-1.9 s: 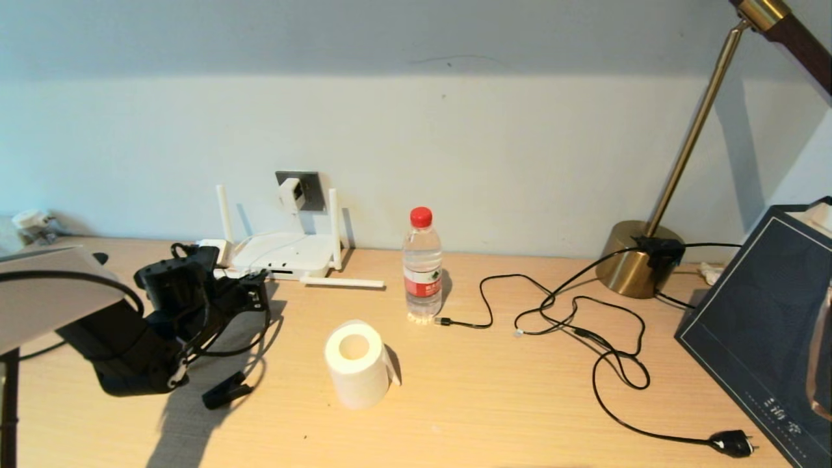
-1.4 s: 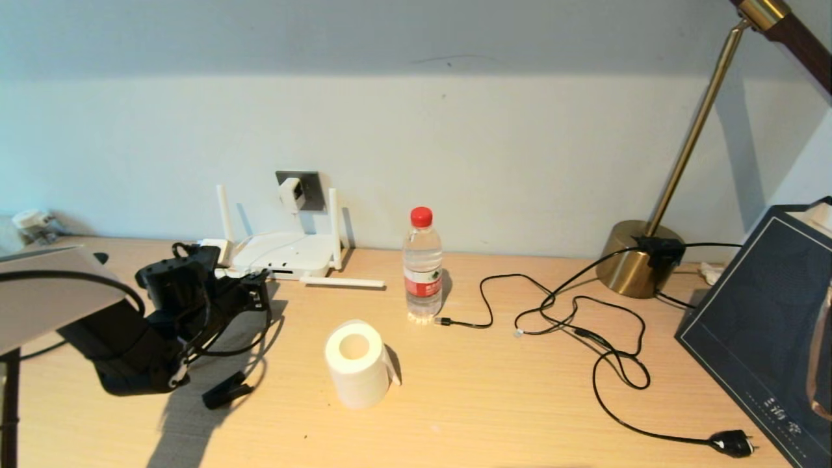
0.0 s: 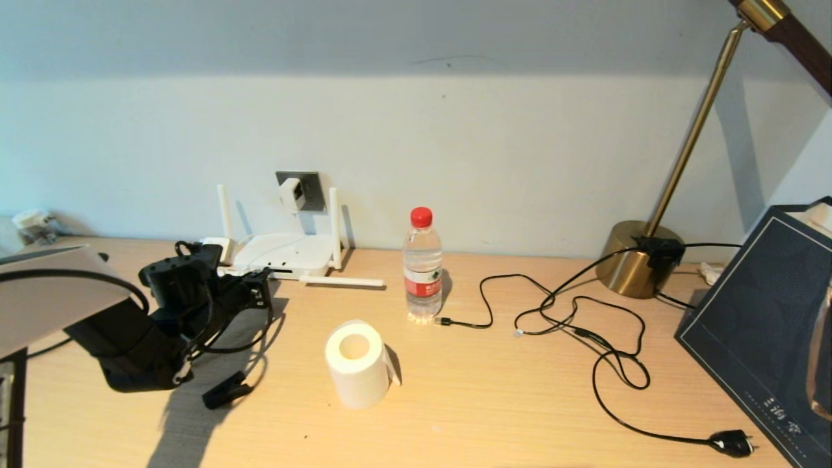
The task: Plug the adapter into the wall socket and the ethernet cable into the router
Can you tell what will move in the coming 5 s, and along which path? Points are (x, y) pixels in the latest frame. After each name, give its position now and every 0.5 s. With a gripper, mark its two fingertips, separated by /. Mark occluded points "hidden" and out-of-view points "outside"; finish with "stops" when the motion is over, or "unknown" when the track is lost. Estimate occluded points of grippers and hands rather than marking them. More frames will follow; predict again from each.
robot's left gripper: (261, 272)/(263, 272) (265, 273)/(267, 273) (268, 274)/(270, 274) (270, 276)/(272, 276) (274, 279)/(276, 279) (276, 284)/(278, 284) (276, 284)/(278, 284) (274, 284)/(276, 284) (270, 285)/(273, 286) stops

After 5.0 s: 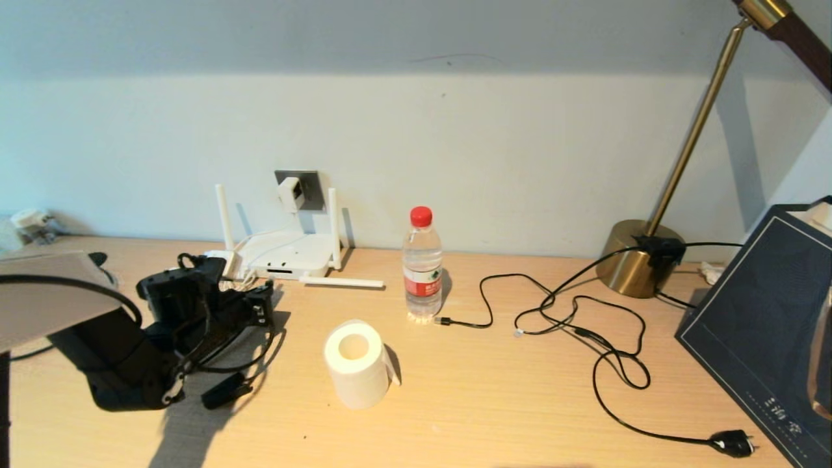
black ethernet cable: (117, 325) (100, 350) (98, 369) (105, 371) (106, 366) (106, 361) (110, 361) (115, 361) (116, 361) (111, 358) (116, 351)
robot's left gripper: (268, 290)/(270, 290) (251, 342)/(253, 343) (225, 405)/(227, 406) (273, 389)/(275, 390) (282, 395)/(285, 396) (280, 409)/(283, 410) (283, 413)/(286, 414) (285, 414)/(287, 415) (284, 412)/(287, 413) (273, 385)/(276, 386) (263, 317)/(265, 318)

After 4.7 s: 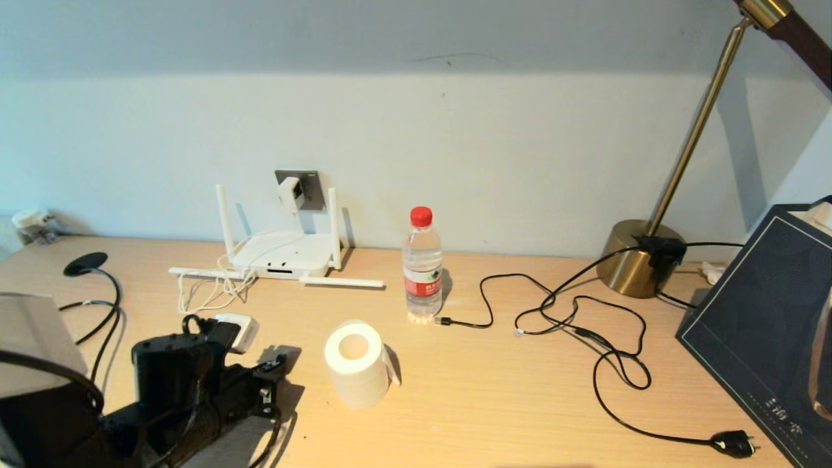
black ethernet cable: (109, 356) (119, 349) (121, 345) (122, 341) (122, 339) (122, 338) (123, 336) (125, 334) stops
robot's left gripper: (272, 367)/(275, 368) (247, 310)/(250, 311) (236, 309)/(239, 309) (250, 301)/(253, 301) (249, 298)/(252, 298) (248, 299)/(250, 299) (251, 295)/(253, 295) (254, 291)/(256, 292) stops

